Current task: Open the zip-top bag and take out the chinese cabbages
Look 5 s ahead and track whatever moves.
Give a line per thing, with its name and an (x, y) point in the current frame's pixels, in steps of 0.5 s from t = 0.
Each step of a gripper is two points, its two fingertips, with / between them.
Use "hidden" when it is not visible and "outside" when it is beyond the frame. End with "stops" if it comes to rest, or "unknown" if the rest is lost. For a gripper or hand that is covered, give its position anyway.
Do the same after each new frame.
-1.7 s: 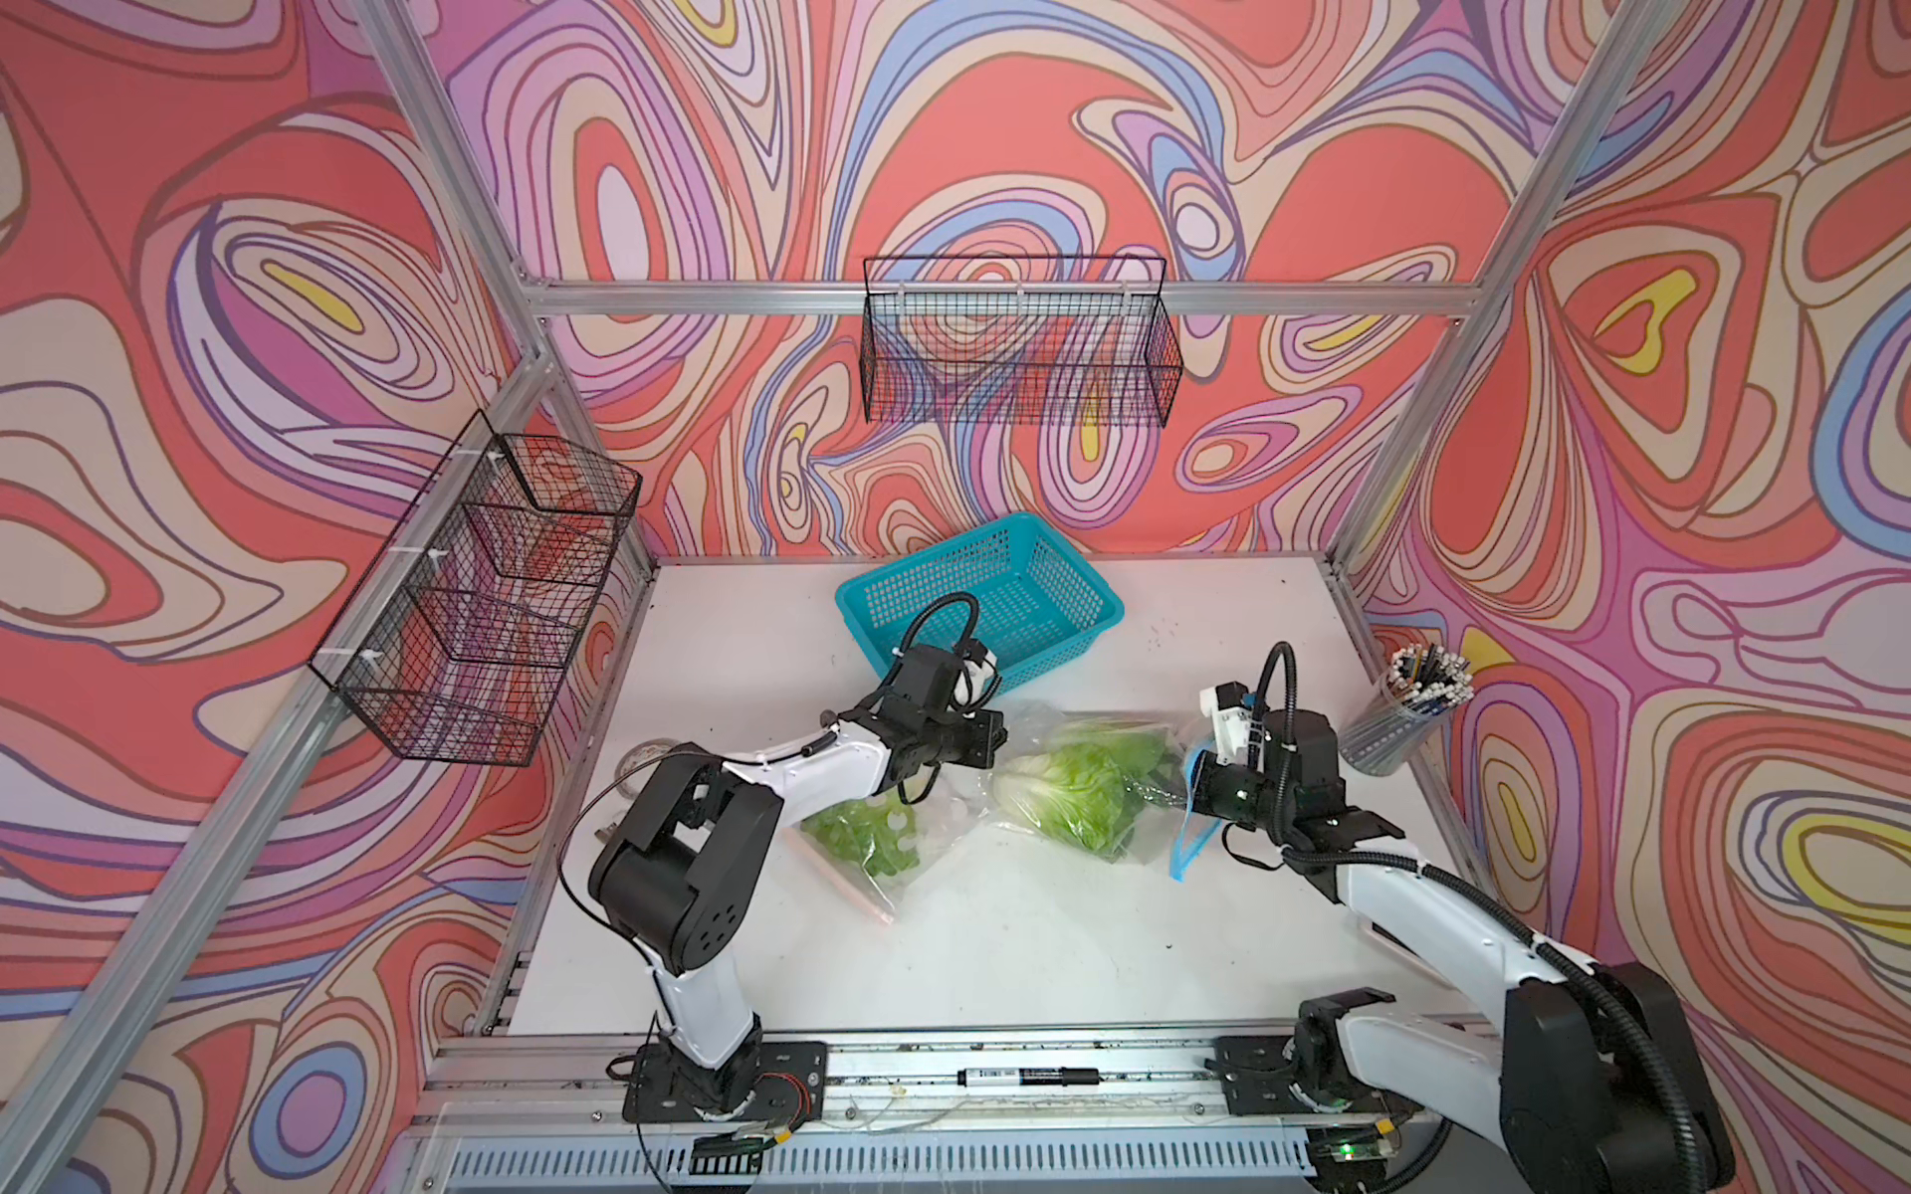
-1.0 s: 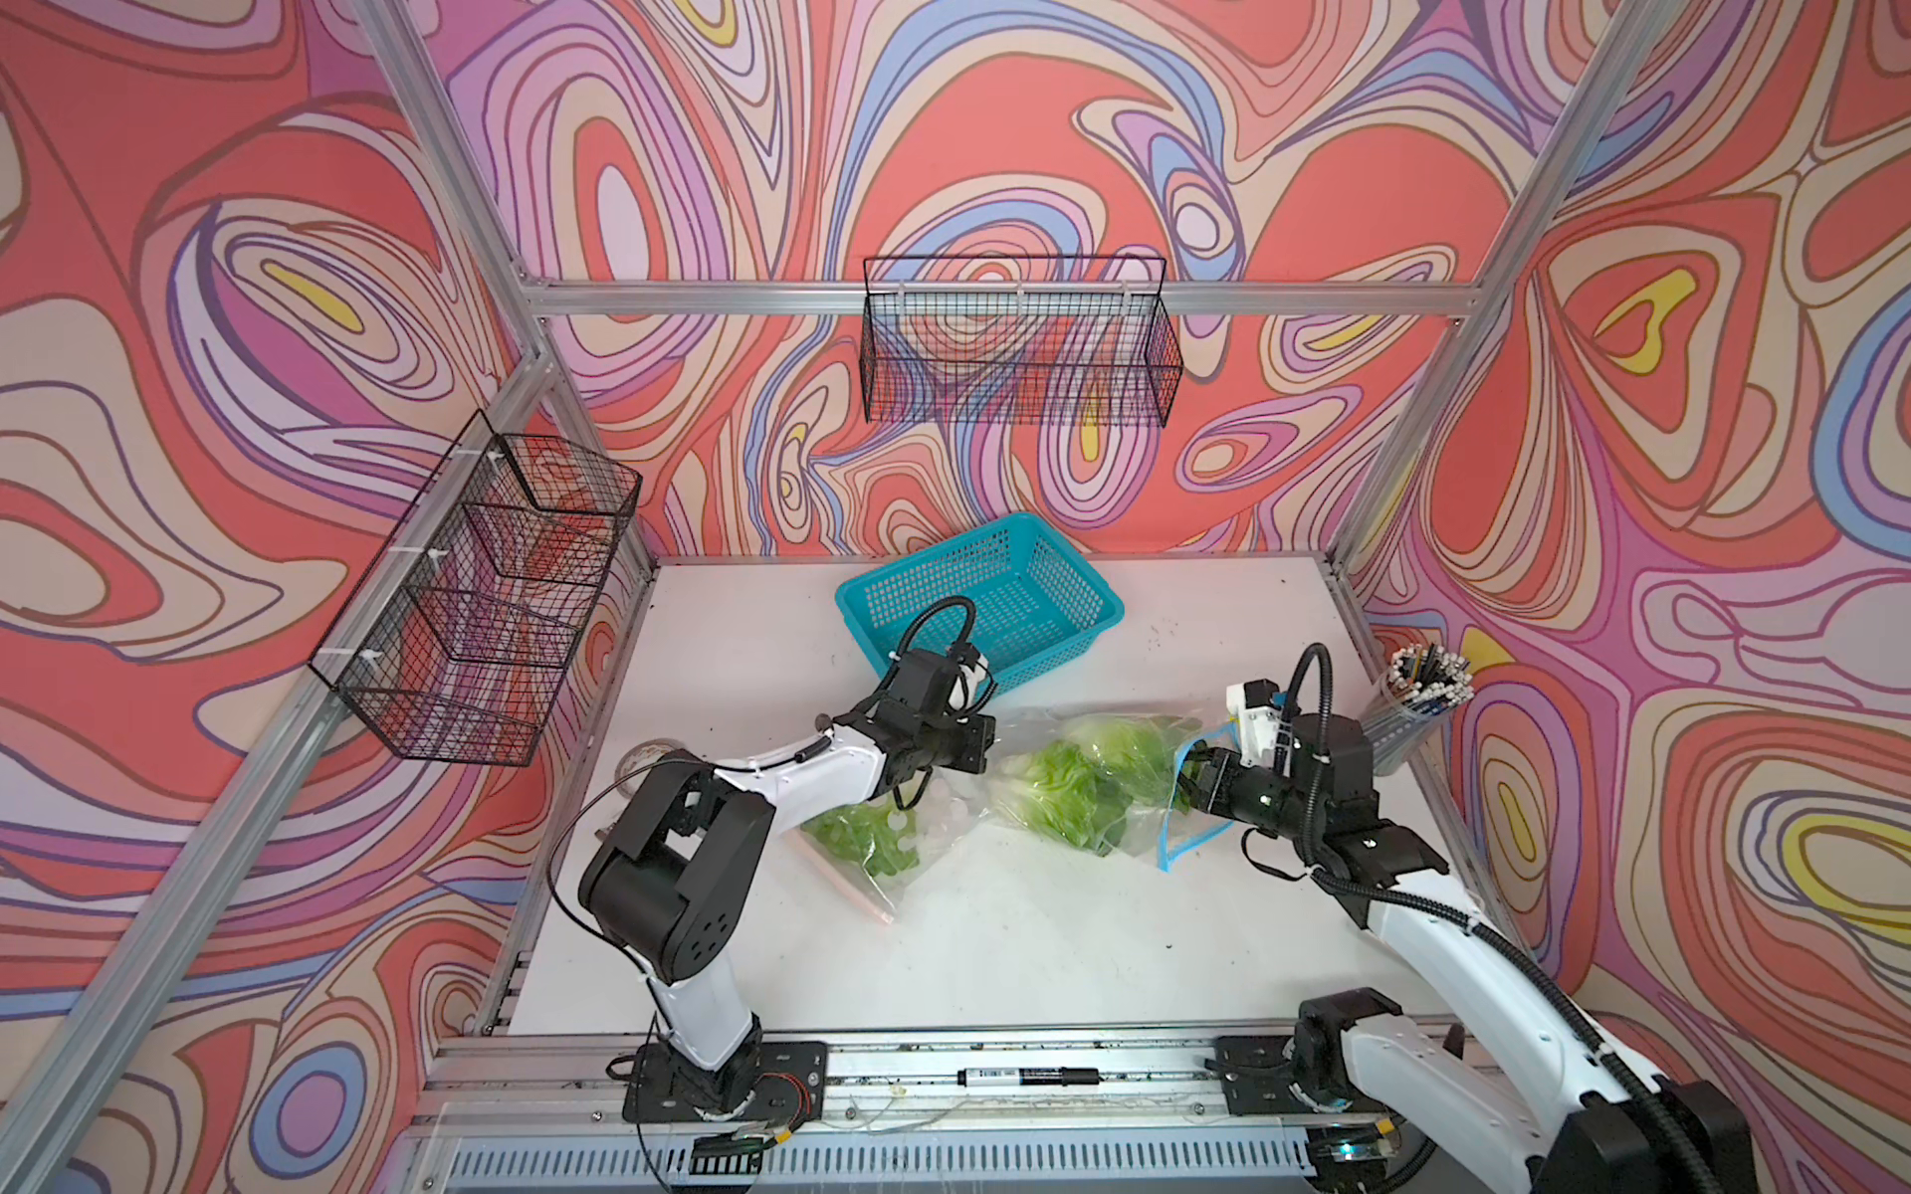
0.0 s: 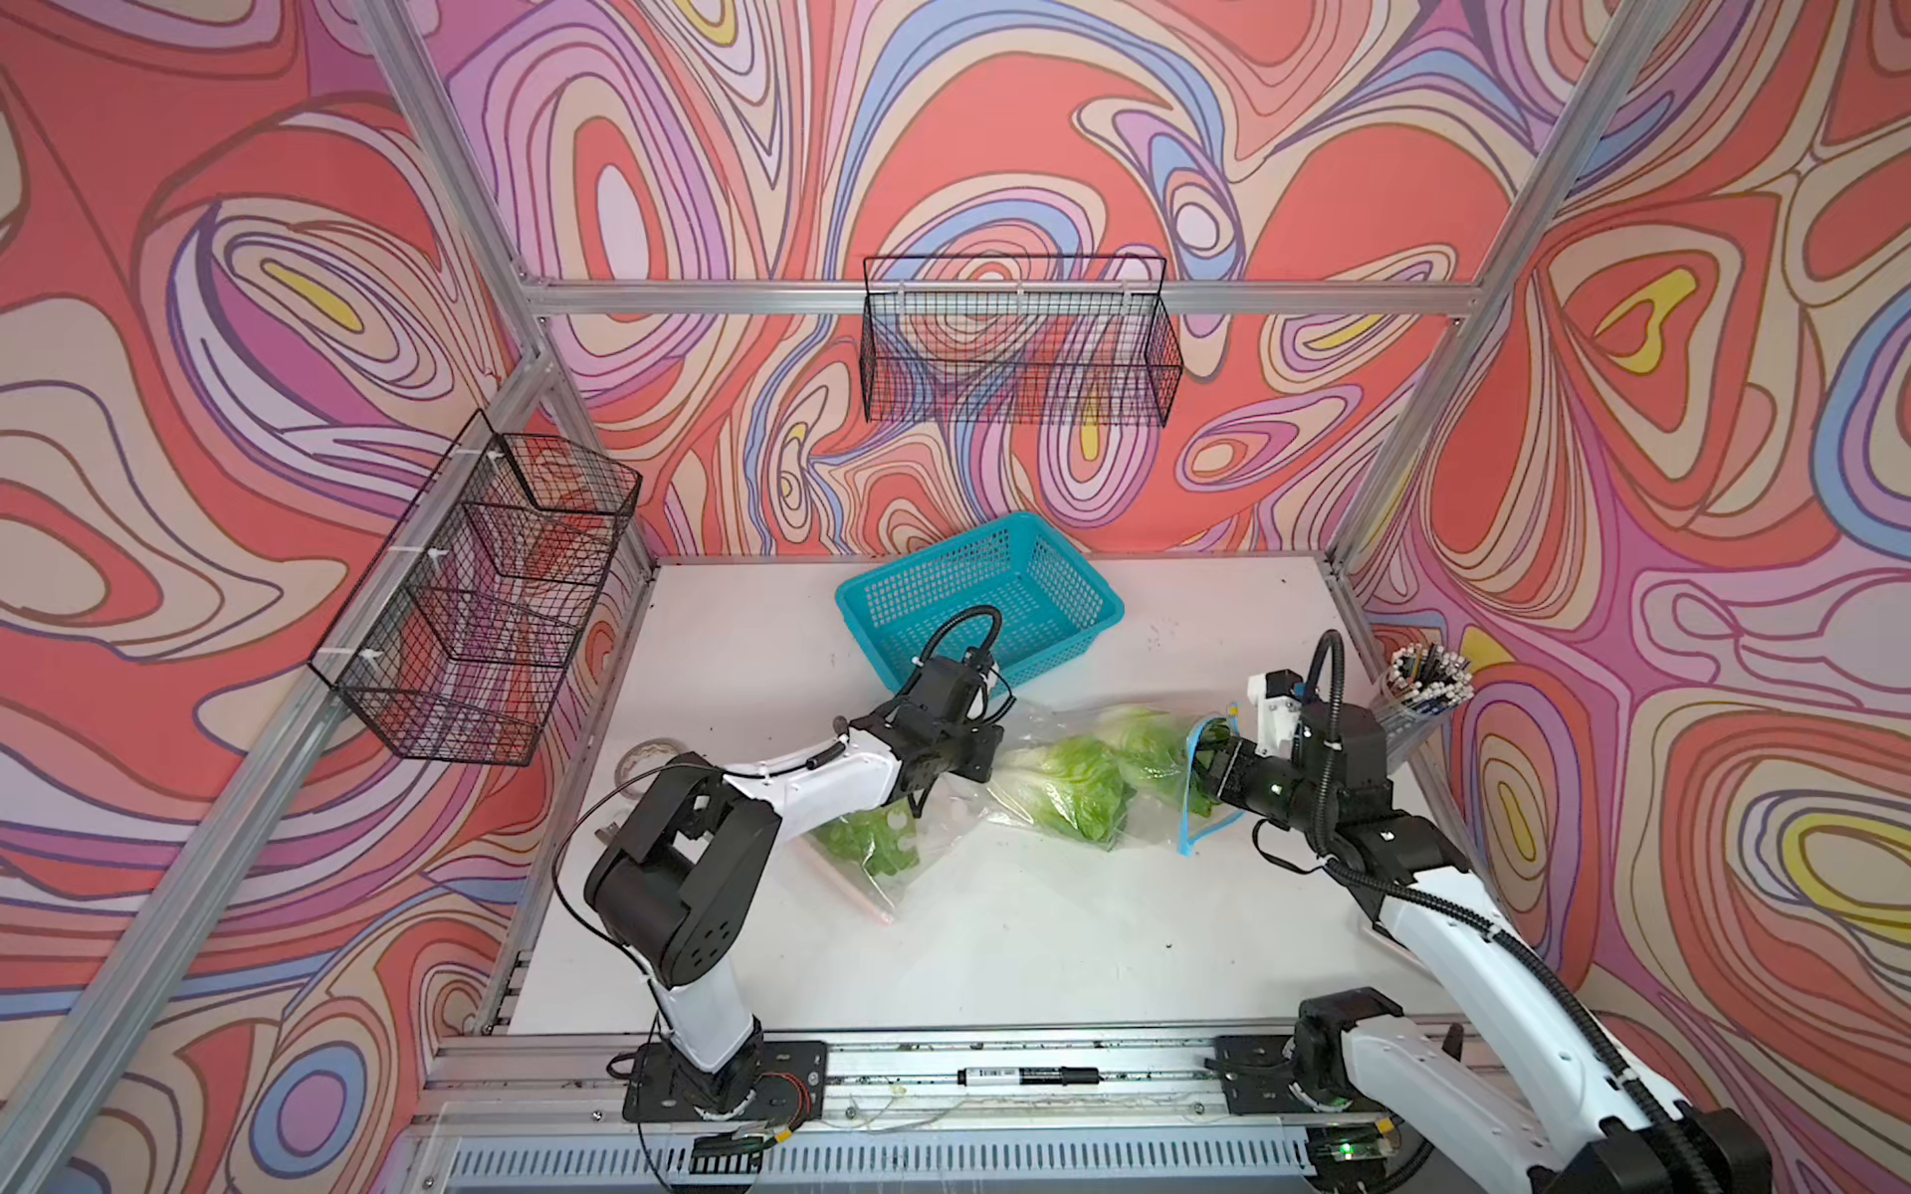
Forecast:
small chinese cabbage: (1156, 746) (1184, 730) (1211, 708) (1232, 669) (1214, 630) (1117, 595) (1032, 575) (1006, 579) (1016, 585) (1024, 589) (1030, 592)
robot's right gripper: (1187, 749)/(1187, 749) (1202, 745)/(1202, 745) (1221, 703)/(1221, 703) (1236, 666)/(1236, 666) (1234, 609)/(1234, 609) (1116, 567)/(1116, 567) (1025, 562)/(1025, 562) (1004, 558)/(1004, 558) (1009, 566)/(1009, 566) (1025, 572)/(1030, 574) (1044, 564)/(1067, 574)

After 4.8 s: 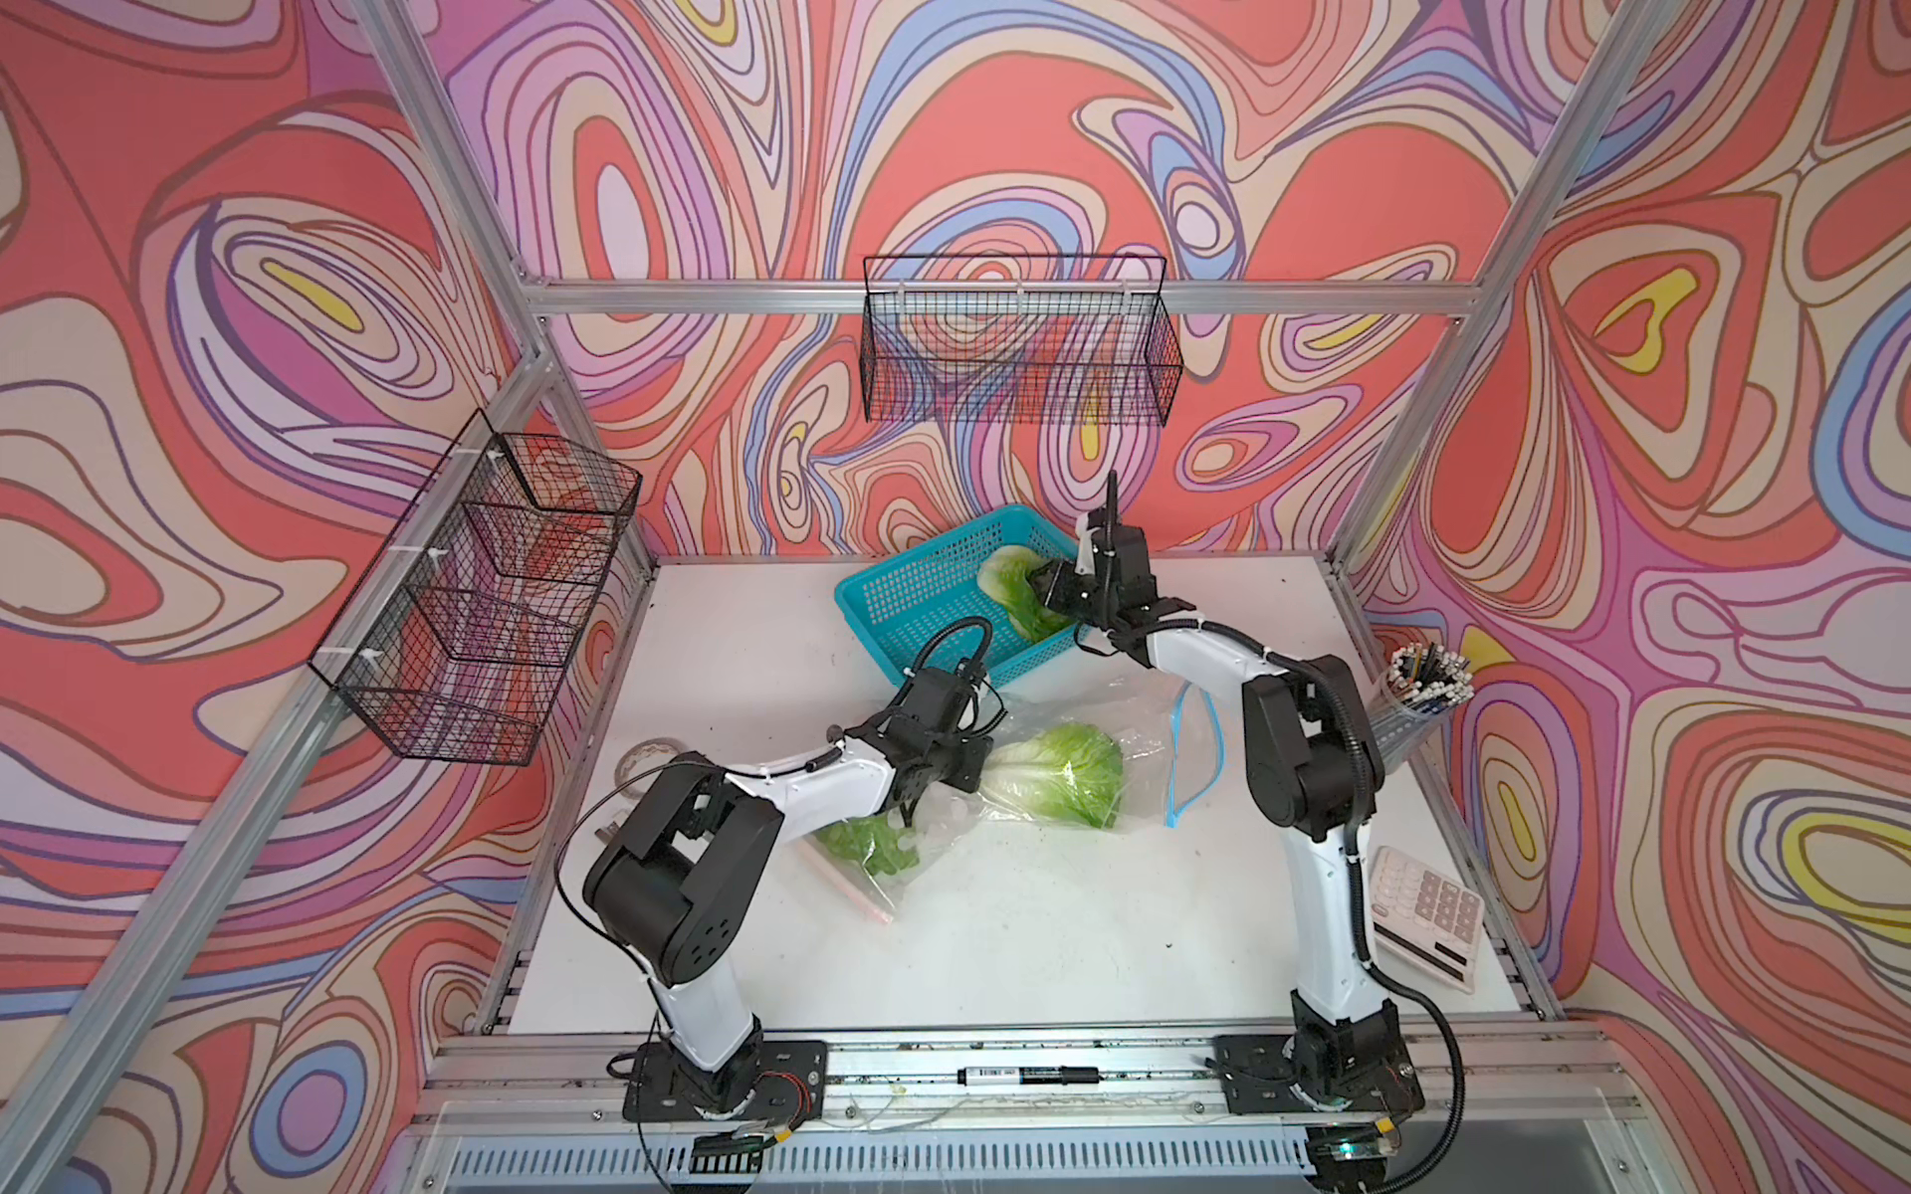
robot's right gripper: (1031, 574)/(1049, 581) (1062, 549)/(1096, 563) (1115, 551)/(1170, 553) (1184, 614)/(1249, 616) (1209, 666)/(1253, 672) (1202, 692)/(1234, 701) (1189, 709)/(1215, 716) (1159, 736)/(1179, 742) (1133, 761)/(1149, 767) (1120, 779)/(1133, 784) (1094, 785)/(1104, 789)

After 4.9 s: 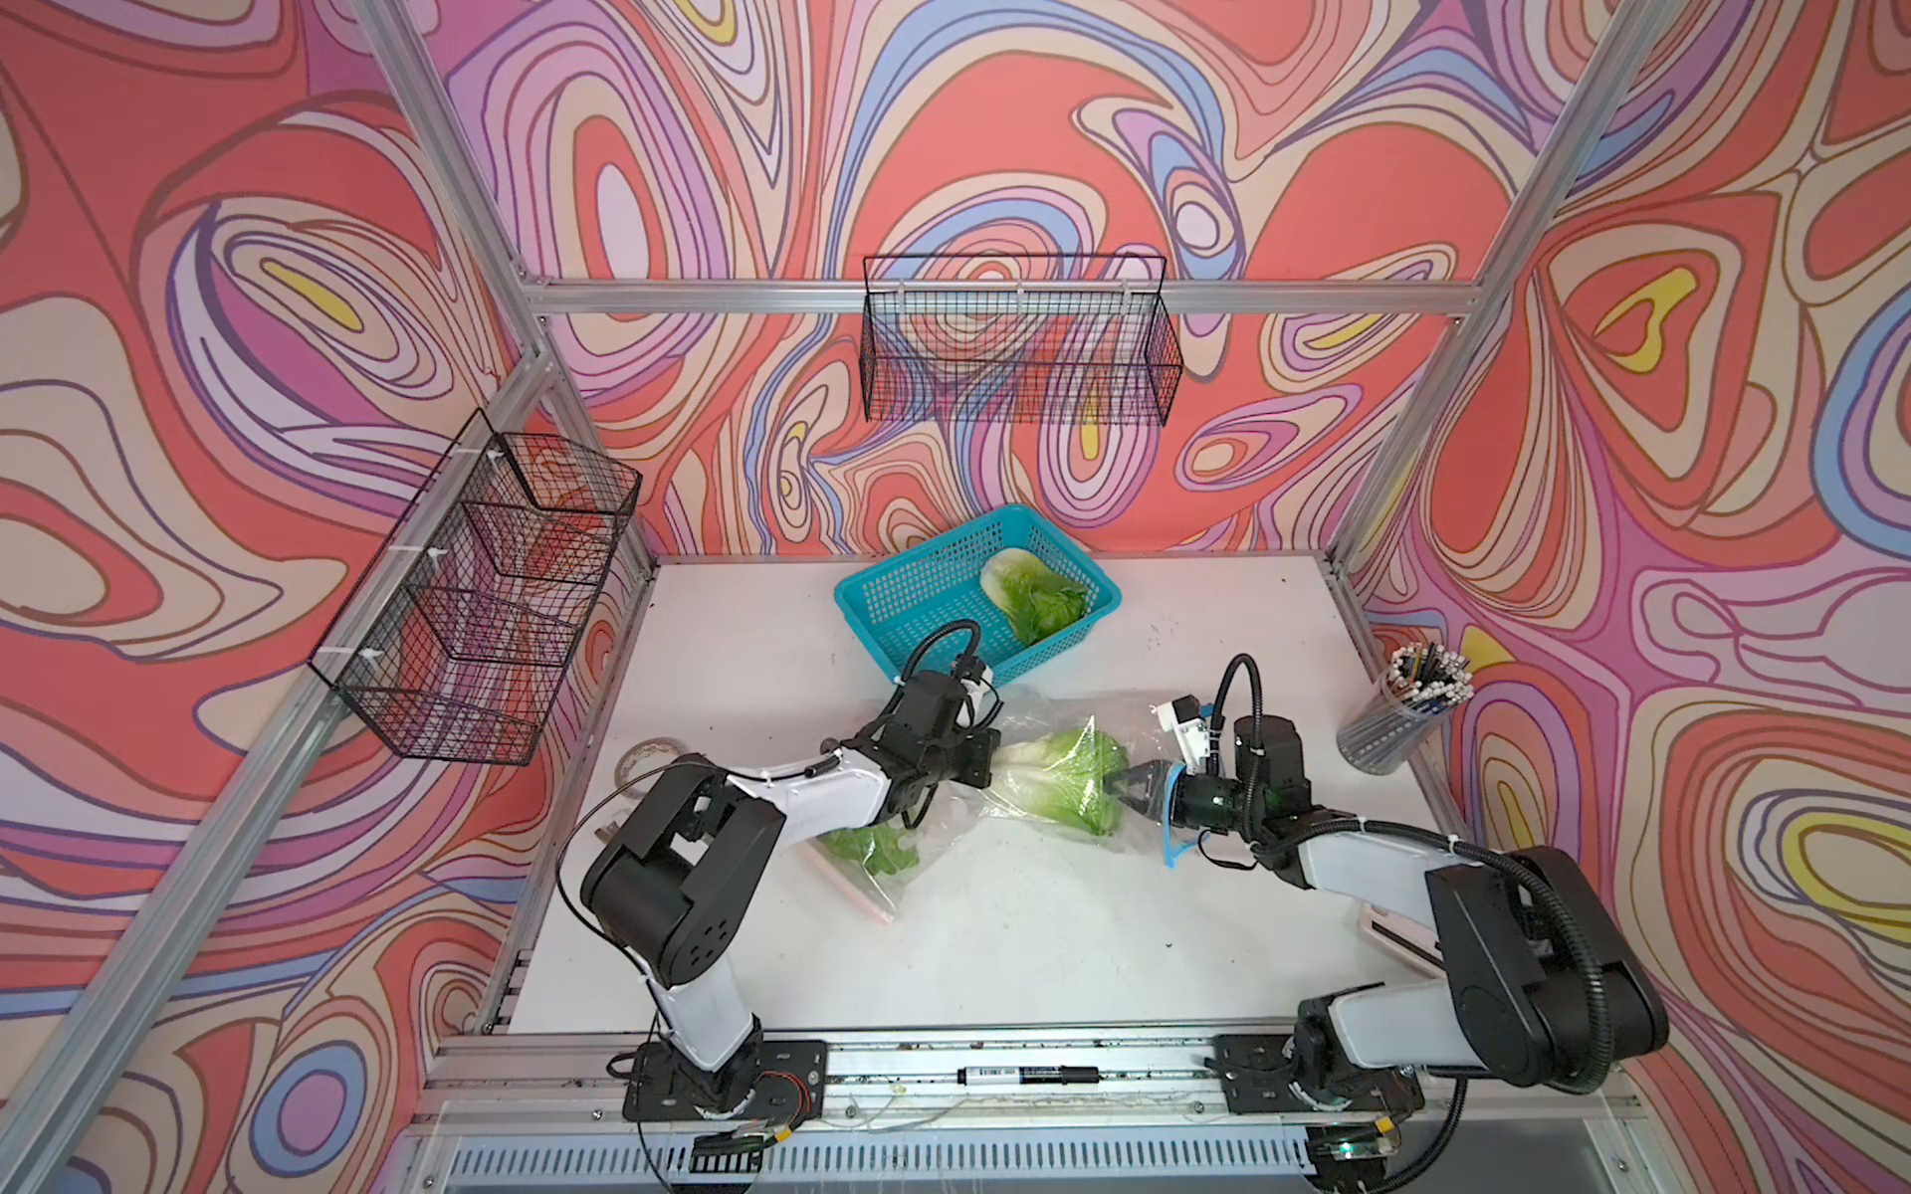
large chinese cabbage: (1060, 776) (1063, 776) (1075, 779) (1087, 782) (1093, 782) (1100, 780) (1108, 777) (1131, 769) (1161, 746) (1187, 716) (1209, 700)
robot's right gripper: (1101, 784)/(1112, 788) (1080, 779)/(1086, 781) (1093, 777)/(1093, 777) (1105, 782)/(1105, 782) (1111, 784)/(1112, 784) (1116, 779)/(1119, 780) (1116, 774)/(1118, 774) (1150, 768)/(1150, 768) (1186, 745)/(1186, 745) (1217, 714)/(1217, 714) (1241, 691)/(1241, 691)

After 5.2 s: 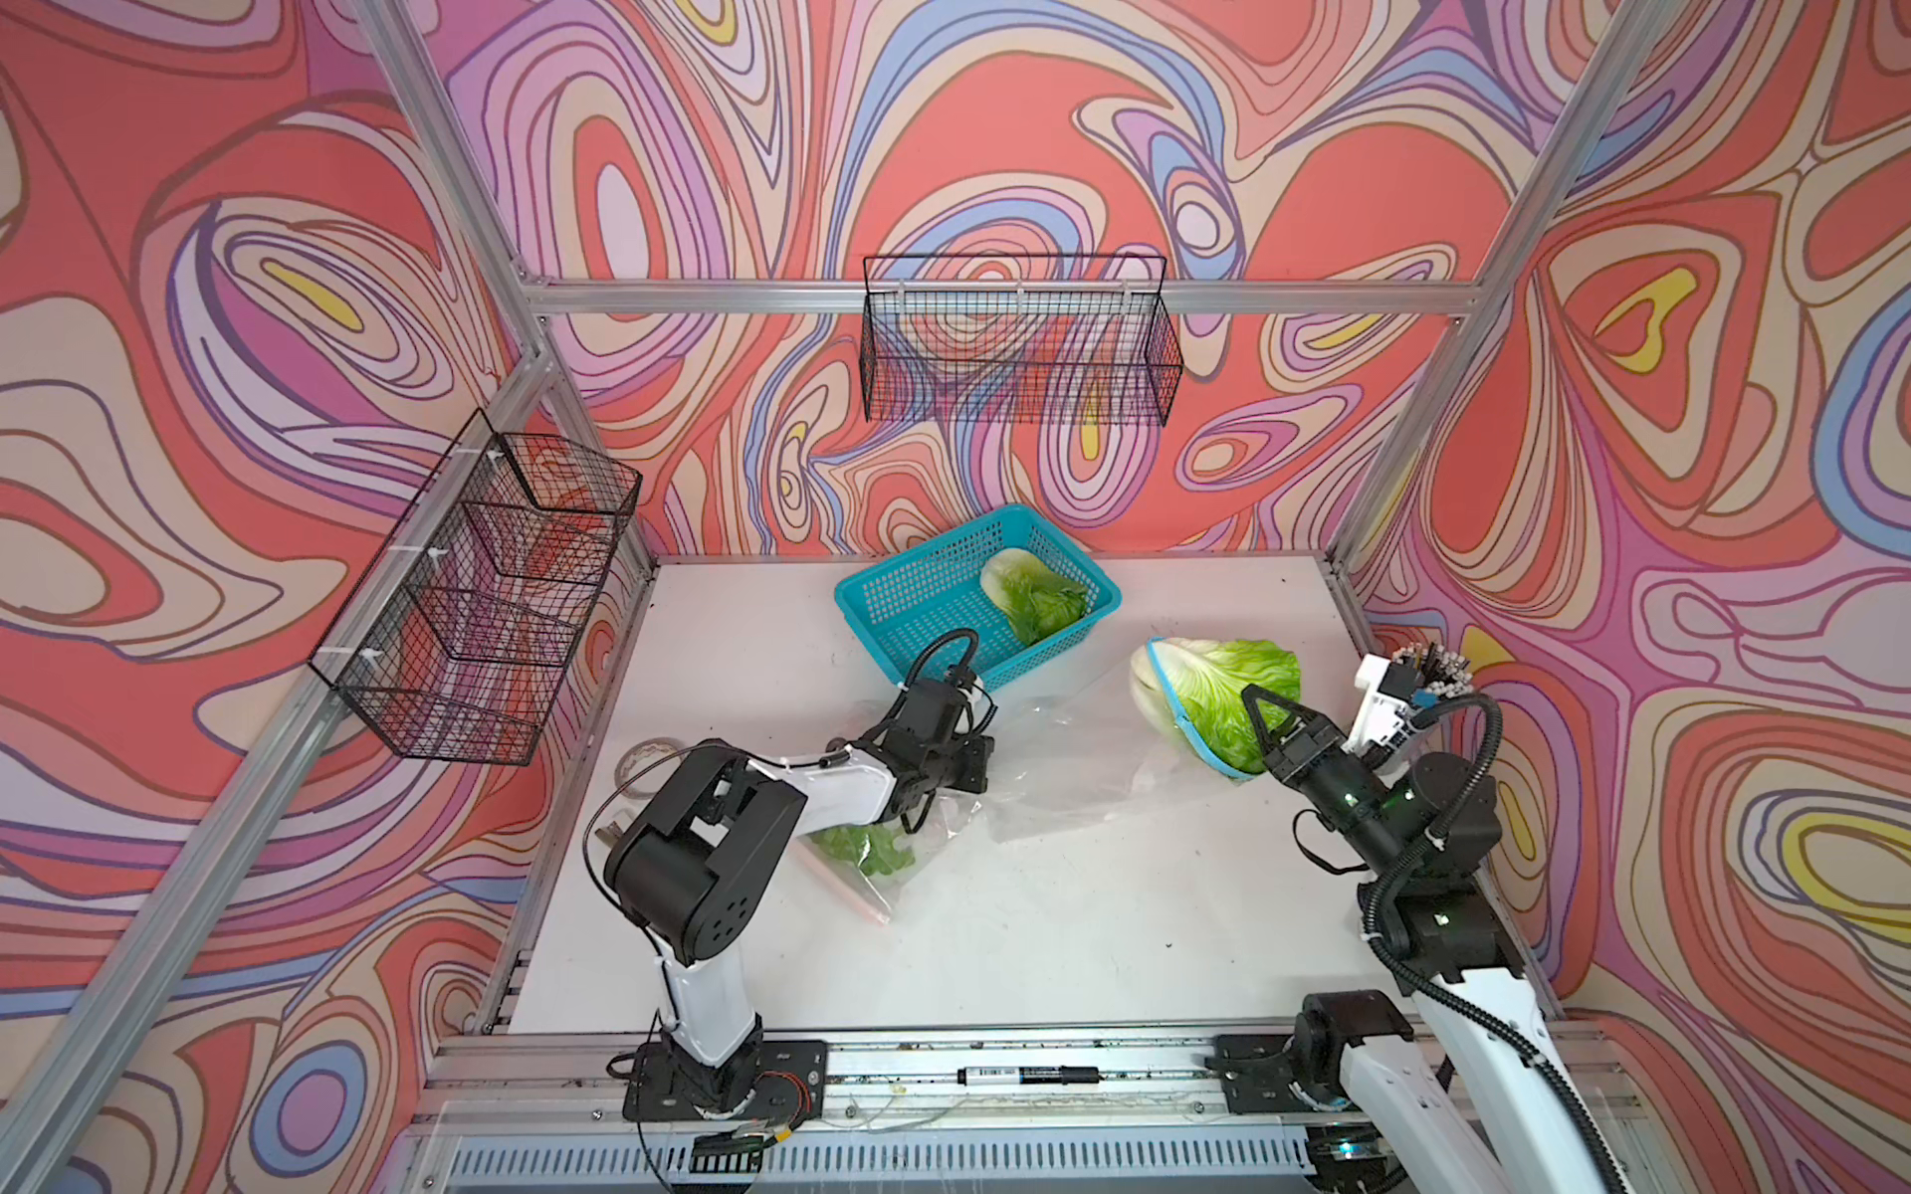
large chinese cabbage: (1218, 696) (1275, 639) (1199, 623) (1077, 611) (991, 594) (979, 603) (979, 606) (976, 616) stops
clear bag with blue zip: (1105, 743) (1114, 782) (1110, 794) (1102, 795) (1096, 797) (1090, 803) (1084, 806) (1084, 807) (1086, 807) (1104, 789) (1137, 746)
robot's left gripper: (985, 755)/(986, 755) (985, 757)/(986, 757) (985, 757)/(985, 757) (979, 759)/(979, 759) (974, 763)/(974, 763) (972, 761)/(972, 761) (968, 762)/(969, 762) (967, 761)/(967, 761) (967, 759)/(968, 759) (993, 733)/(993, 733) (1041, 684)/(1041, 684)
robot's right gripper: (1250, 687)/(1250, 687) (1291, 654)/(1291, 654) (1234, 629)/(1234, 629) (1068, 609)/(1068, 609) (996, 593)/(996, 593) (979, 596)/(979, 596) (978, 592)/(978, 592) (978, 580)/(990, 603) (1007, 539)/(1027, 580) (1083, 544)/(1121, 576) (1122, 603)/(1174, 619)

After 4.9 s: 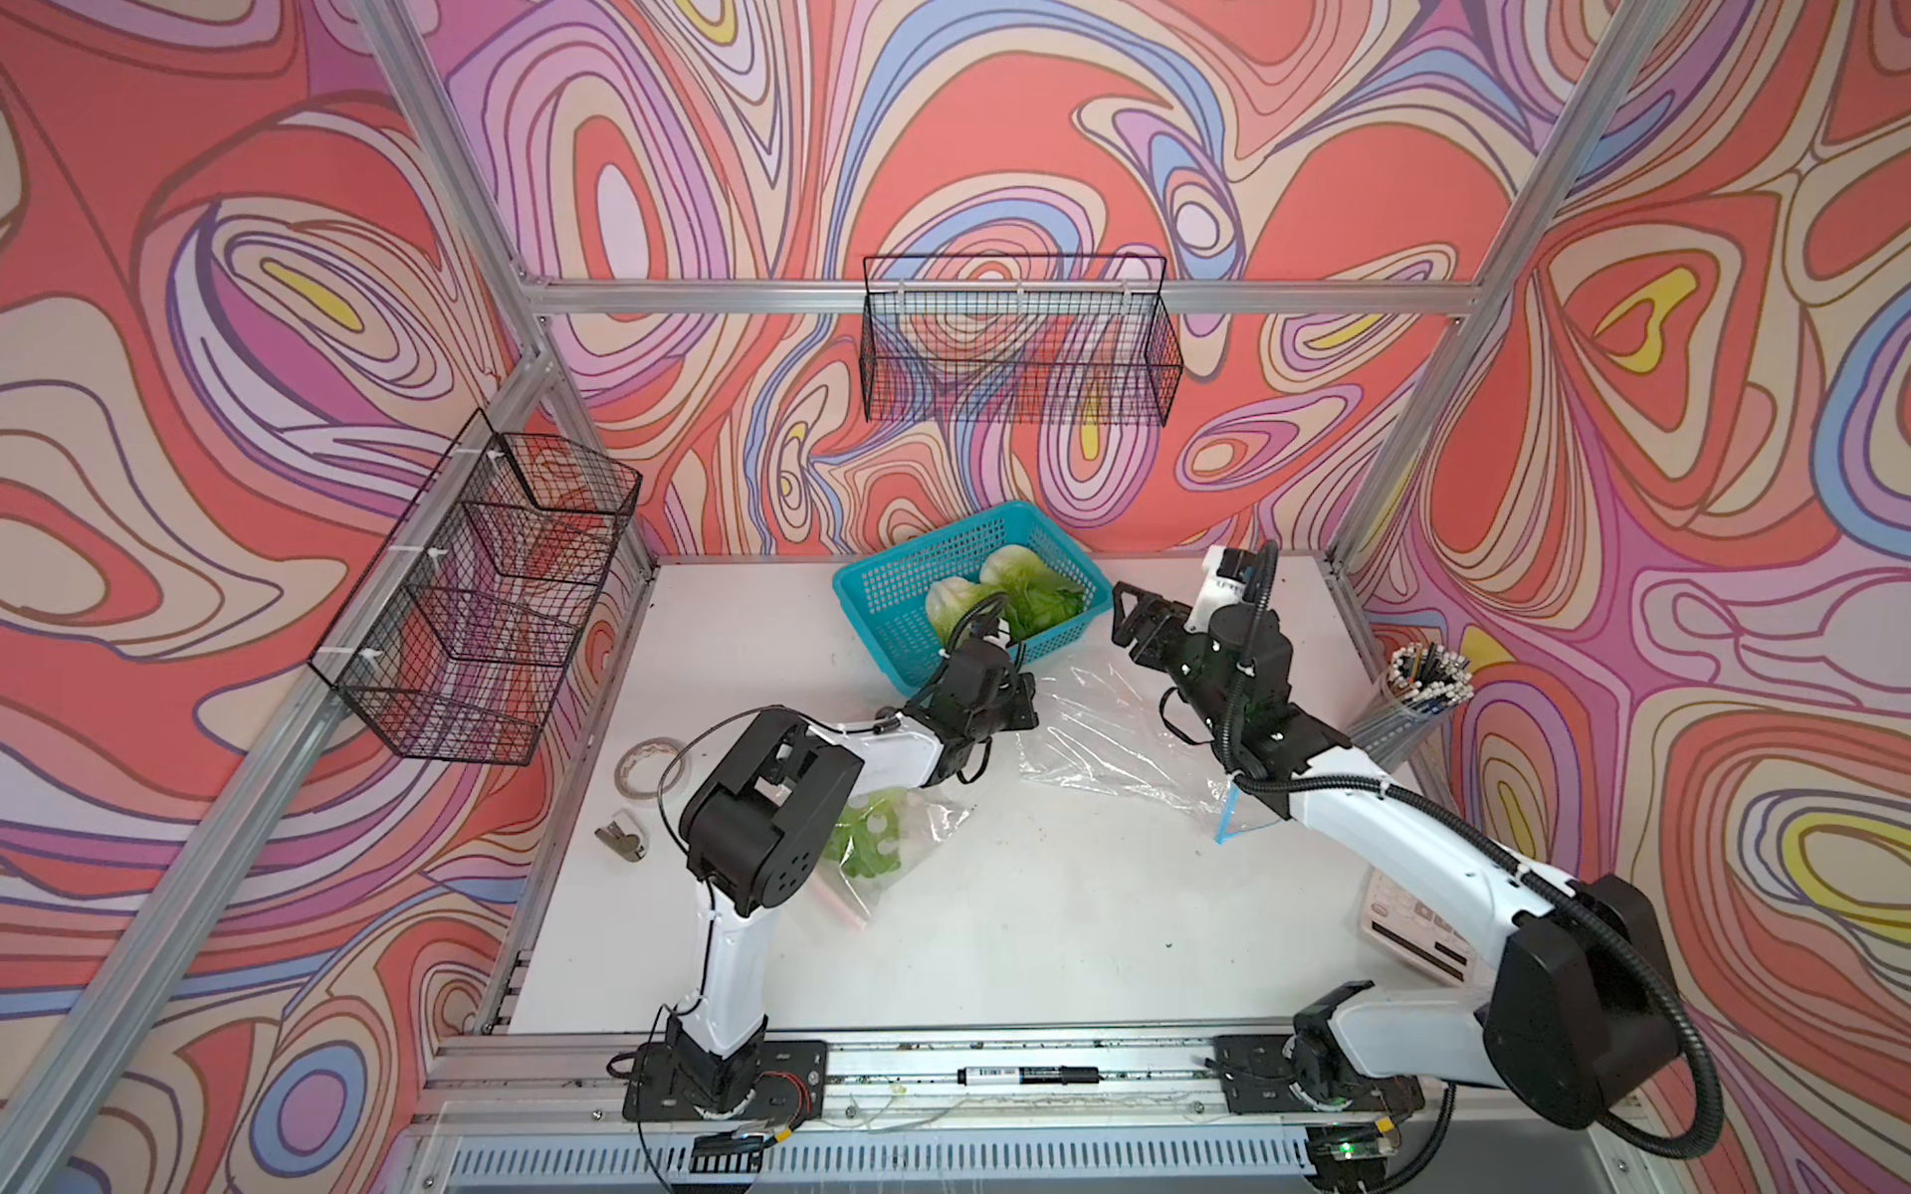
clear bag with pink zip and cabbage: (866, 818) (866, 816) (866, 815) (866, 815) (866, 815) (871, 815) (890, 822) stops
robot's left gripper: (1035, 689)/(1036, 689) (1035, 684)/(1061, 681) (1000, 644)/(1070, 656) (783, 727)/(859, 720) (770, 759)/(827, 742) (809, 781)/(845, 765) (841, 824)/(876, 806) (795, 827)/(856, 799) (746, 838)/(809, 799) stops
robot's right gripper: (1116, 587)/(1168, 605) (1128, 636)/(1185, 646) (1120, 649)/(1170, 654) (1000, 758)/(1042, 755) (937, 841)/(977, 833) (921, 853)/(955, 852) (924, 795)/(950, 801) (951, 774)/(985, 775) (927, 823)/(971, 785) (826, 971)/(841, 925) (816, 960)/(821, 926)

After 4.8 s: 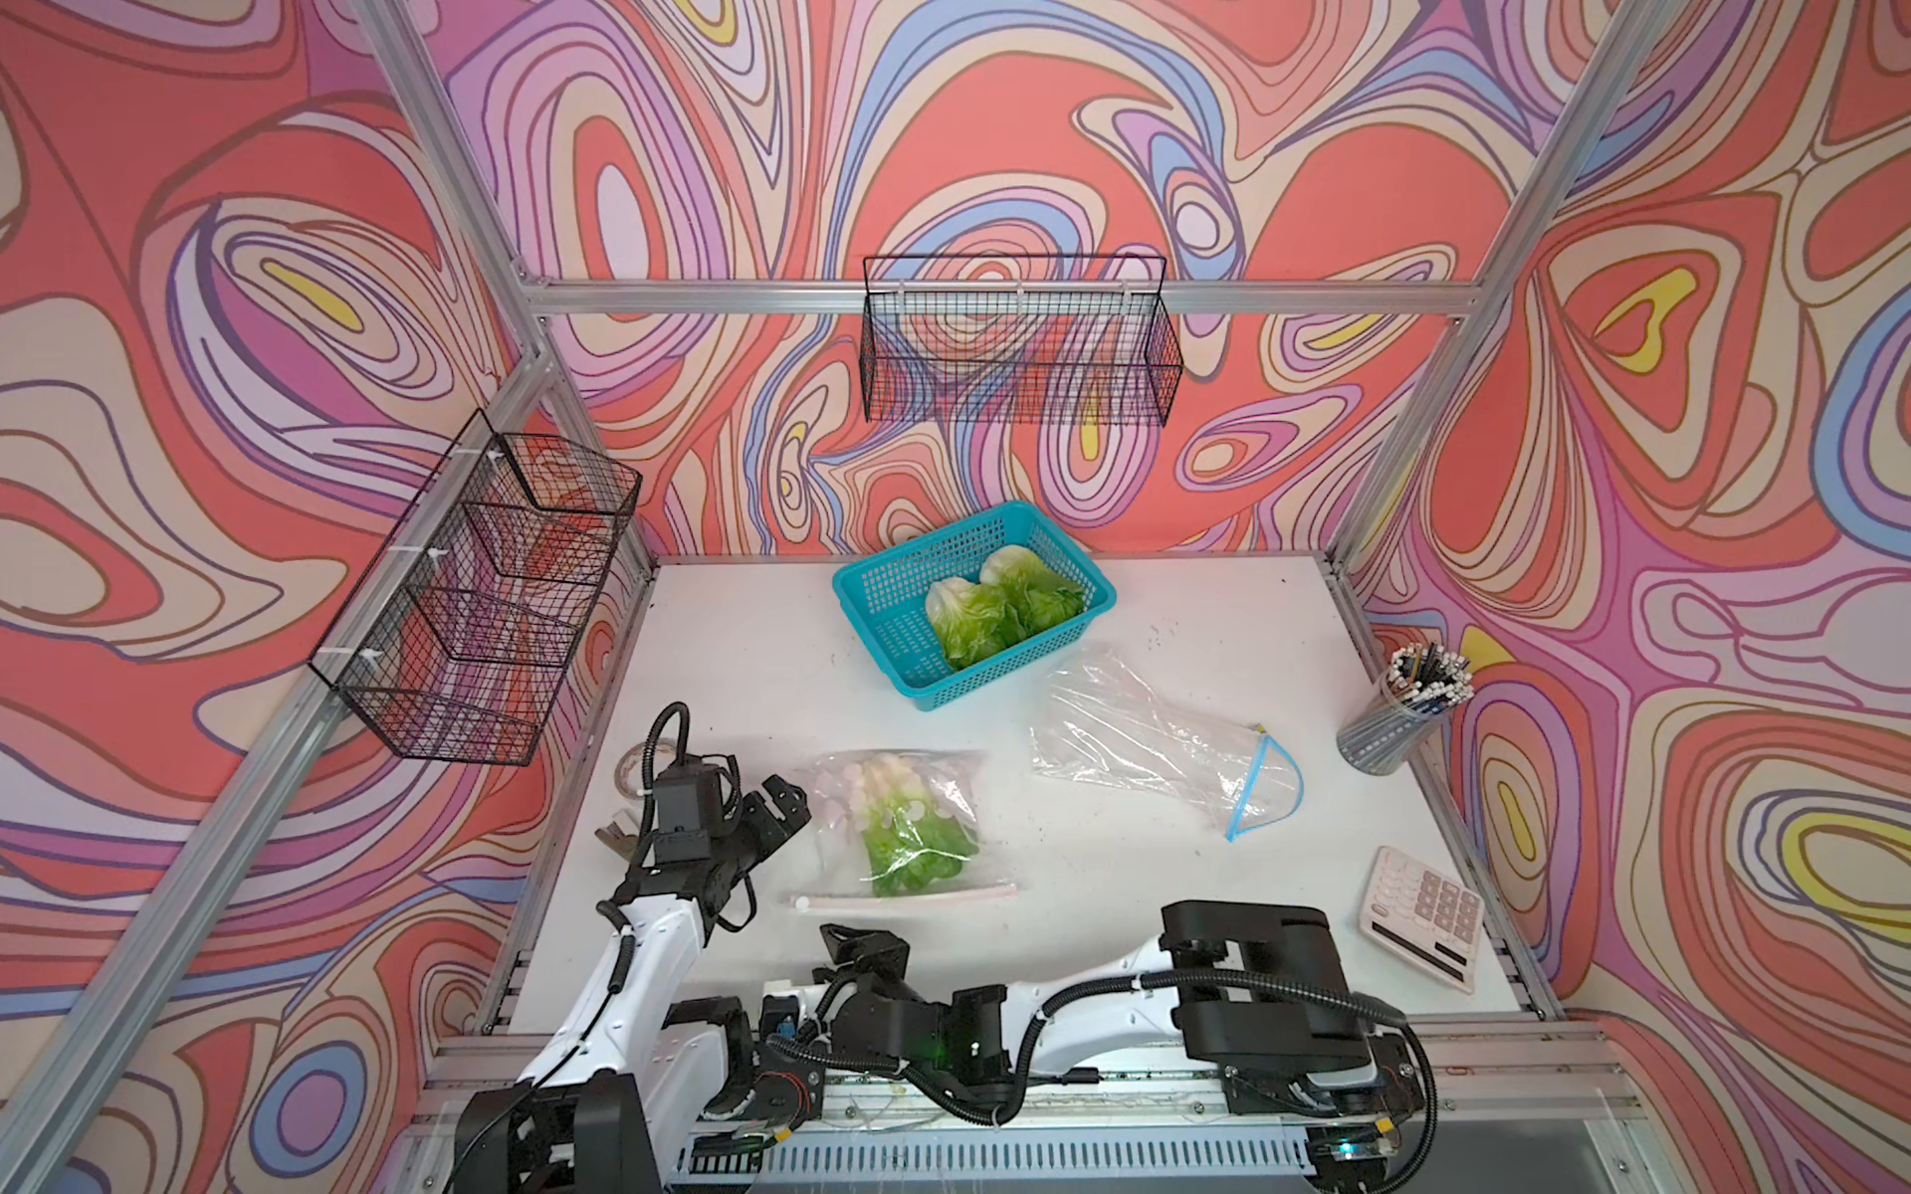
clear bag with pink zip and cabbage: (902, 824) (902, 824) (906, 817) (911, 807) (917, 797) (919, 786) stops
robot's left gripper: (749, 841)/(801, 794) (753, 844)/(803, 796) (757, 841)/(806, 794) (760, 837)/(808, 791) (757, 806)/(809, 772) (793, 782)/(853, 780) (855, 781)/(908, 803) (883, 765)/(920, 788) (901, 766)/(918, 778) stops
robot's right gripper: (817, 970)/(825, 932) (815, 932)/(819, 902) (825, 893)/(825, 892) (843, 856)/(843, 856) (872, 815)/(872, 815) (892, 788)/(892, 788) (909, 771)/(909, 771) (918, 768)/(918, 768) stops

